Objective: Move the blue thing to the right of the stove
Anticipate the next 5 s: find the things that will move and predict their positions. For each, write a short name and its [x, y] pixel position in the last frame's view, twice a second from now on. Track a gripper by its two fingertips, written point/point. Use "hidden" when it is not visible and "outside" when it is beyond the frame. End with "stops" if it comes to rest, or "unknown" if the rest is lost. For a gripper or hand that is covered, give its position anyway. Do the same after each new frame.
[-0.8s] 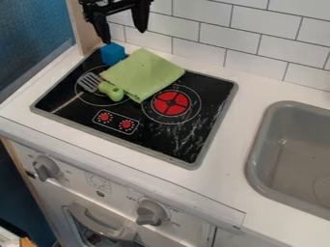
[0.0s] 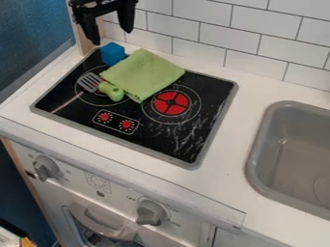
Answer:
blue cube: [113, 54] [113, 54] [113, 54] [112, 55] [115, 52] [124, 43] [138, 56] [156, 95] [160, 112] [161, 117] [160, 116]
black robot gripper: [96, 44]/[128, 33] [97, 54]/[125, 39] [99, 60]/[125, 44] [101, 62]/[121, 50] [105, 60]/[123, 50] [114, 52]/[133, 41] [127, 64]/[149, 53] [142, 103]/[169, 92] [145, 120]/[173, 109] [147, 126]/[175, 114] [143, 124]/[177, 113]

